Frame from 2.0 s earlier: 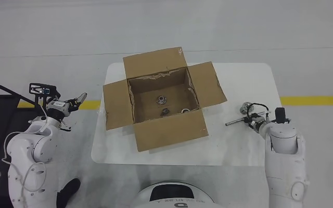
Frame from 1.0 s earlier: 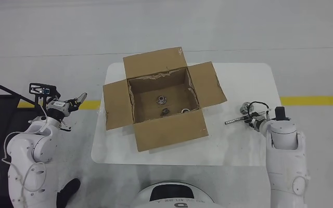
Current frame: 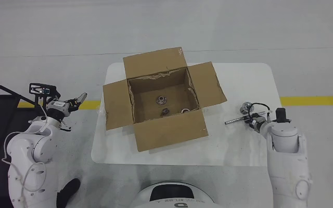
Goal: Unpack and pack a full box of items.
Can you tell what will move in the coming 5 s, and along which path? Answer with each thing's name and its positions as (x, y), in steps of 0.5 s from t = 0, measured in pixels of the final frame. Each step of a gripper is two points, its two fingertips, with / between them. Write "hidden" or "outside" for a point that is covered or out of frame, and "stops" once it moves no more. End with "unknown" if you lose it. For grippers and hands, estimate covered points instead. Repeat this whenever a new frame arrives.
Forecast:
robot's right gripper: (248, 115)/(249, 119) (262, 96)/(262, 108) (222, 80)/(232, 95) (179, 91)/(200, 88) (136, 97)/(164, 88) (141, 98)/(170, 88) (147, 101)/(169, 92) (155, 101)/(168, 96) (157, 108)/(172, 103) (160, 112)/(171, 108) (163, 106)/(166, 105)

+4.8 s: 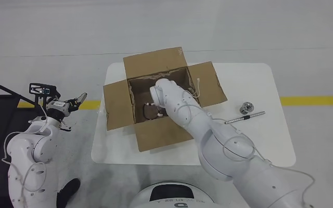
robot's right gripper: (165, 111)/(169, 109) (158, 95)/(161, 94) (160, 89)/(164, 89) (167, 82)/(172, 83) (235, 106)/(238, 109) (248, 123)/(249, 126) (249, 121)/(250, 125) (249, 120)/(251, 124) (251, 115)/(254, 127) (240, 102)/(248, 115) (224, 89)/(237, 107)

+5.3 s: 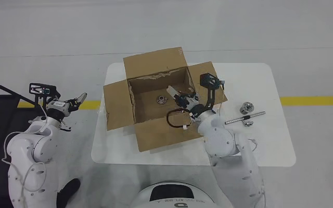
robot's left gripper: (54, 90)/(88, 95) (54, 90)/(88, 95) (54, 90)/(88, 95) (54, 90)/(88, 95) (54, 90)/(88, 95) (54, 90)/(88, 95) (54, 90)/(88, 95) (54, 90)/(88, 95) (58, 91)/(91, 97) (85, 87)/(115, 98) (99, 84)/(127, 96)
robot's right gripper: (167, 87)/(191, 95) (152, 92)/(179, 95) (143, 94)/(168, 94) (146, 96)/(166, 96) (153, 94)/(168, 95) (160, 91)/(177, 94) (149, 92)/(169, 93) (146, 88)/(171, 89) (152, 93)/(173, 92) (152, 96)/(171, 93) (156, 102)/(178, 97)

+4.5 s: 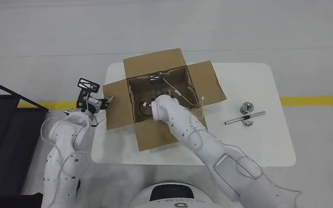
open cardboard box: (164, 98) (166, 98) (169, 97) (177, 95) stops
round metal flange: hidden hidden (165, 98) (172, 97) (172, 97) hidden hidden hidden (165, 88) (170, 88) (189, 88)
robot's left gripper: (85, 87)/(115, 98) (99, 84)/(127, 96) (108, 80)/(135, 93) (117, 77)/(143, 90) (75, 89)/(104, 91) (70, 95)/(99, 96) stops
robot's right gripper: (152, 96)/(171, 93) (156, 102)/(178, 97) (161, 104)/(184, 99) (167, 104)/(190, 100) (159, 89)/(175, 85) (160, 91)/(176, 86) (166, 93)/(179, 91) (167, 94)/(175, 93) (164, 89)/(168, 88) (167, 88)/(171, 87) (181, 81)/(186, 82)

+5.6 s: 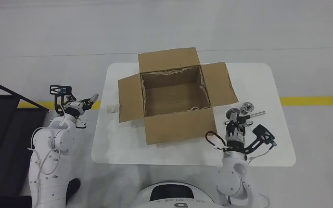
round metal flange: (233, 114) (233, 123) (234, 129) (235, 129) (236, 129) hidden (236, 129) stops
robot's right gripper: (234, 112)/(237, 114) (235, 120)/(238, 123) (237, 127)/(239, 131) (238, 124)/(240, 127) (239, 121)/(243, 130) (236, 114)/(242, 124) (192, 104)/(210, 109) (180, 100)/(207, 104) (159, 84)/(184, 98) (156, 84)/(181, 99) (165, 91)/(186, 107)

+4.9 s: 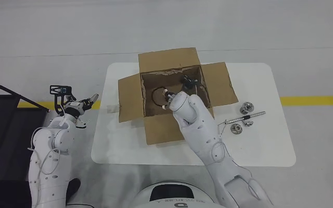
robot's right gripper: (162, 91)/(184, 107) (171, 93)/(194, 108) (173, 96)/(197, 108) (163, 94)/(187, 104) (172, 96)/(197, 106) (172, 97)/(196, 105) (164, 95)/(188, 103) (174, 94)/(197, 106) (172, 99)/(196, 108) (167, 95)/(189, 104) (170, 98)/(191, 107)

